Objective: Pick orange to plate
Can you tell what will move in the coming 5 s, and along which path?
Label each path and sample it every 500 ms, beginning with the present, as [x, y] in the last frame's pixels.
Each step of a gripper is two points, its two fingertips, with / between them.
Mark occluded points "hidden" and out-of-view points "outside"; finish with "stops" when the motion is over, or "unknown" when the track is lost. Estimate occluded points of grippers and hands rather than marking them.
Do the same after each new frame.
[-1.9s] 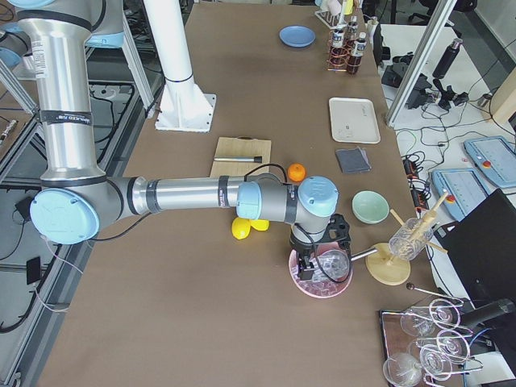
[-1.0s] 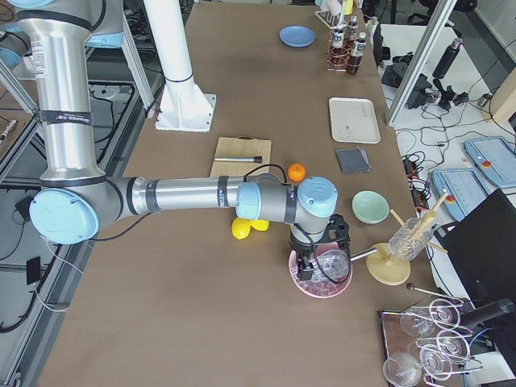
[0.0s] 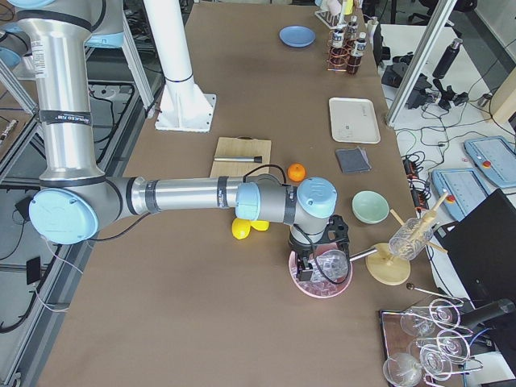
robot's left gripper: outside outside outside outside outside outside/[286, 3] [288, 12]/[286, 18] [291, 20]/[289, 26] [291, 26]/[289, 31] [290, 28]/[288, 33] [289, 31]/[288, 33]
robot's right gripper: [294, 247]/[300, 276] [294, 247]/[299, 276] [293, 248]/[298, 276] [292, 246]/[298, 275] [290, 246]/[295, 275] [288, 246]/[293, 274] [287, 240]/[294, 267] [286, 234]/[293, 261] [283, 234]/[290, 261] [278, 239]/[286, 265] [277, 236]/[285, 262]

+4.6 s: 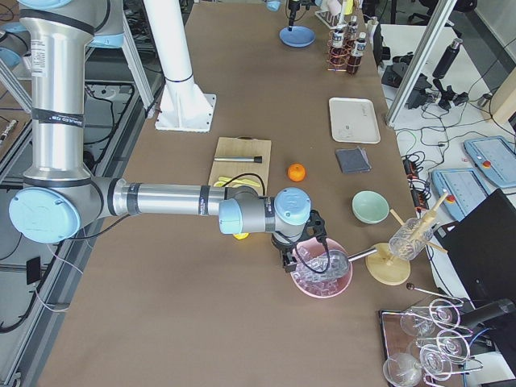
orange: [297, 172] [297, 172] [297, 172] hidden hidden [297, 172] [297, 172] [296, 168] [289, 145] [283, 122] [275, 109]
blue plate: [297, 36] [296, 38] [295, 41] [296, 58] [283, 83] [270, 106] [268, 109] stops
robot's left gripper: [290, 29]/[288, 33] [289, 32]/[289, 33] [294, 31]/[294, 32] [289, 48]/[290, 48] [274, 83]/[274, 84] [262, 97]/[262, 97] [259, 100]/[259, 100] [257, 102]/[258, 102] [257, 100]/[259, 102] [270, 80]/[275, 83] [284, 65]/[287, 68]
robot's right gripper: [278, 239]/[286, 265] [277, 235]/[285, 261] [279, 223]/[289, 249] [286, 184]/[292, 207] [288, 157]/[293, 176] [289, 151]/[293, 168] [294, 157]/[300, 173] [294, 164]/[300, 178] [294, 163]/[299, 175] [290, 123]/[292, 135] [268, 100]/[269, 111]

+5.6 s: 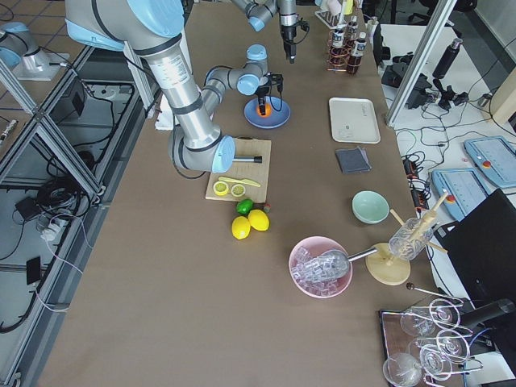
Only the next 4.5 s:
robot's left gripper: [287, 62]/[290, 66] [287, 62]/[290, 66] [287, 59]/[290, 63] [292, 37]/[292, 41] [294, 10]/[292, 14] [294, 2]/[291, 6] outside/[292, 2] outside stops
robot's right gripper: [263, 104]/[263, 115] [262, 105]/[262, 117] [269, 104]/[269, 118] [291, 131]/[295, 149] [293, 209]/[304, 233] [287, 242]/[300, 269] [287, 251]/[301, 278] [294, 251]/[309, 277] stops

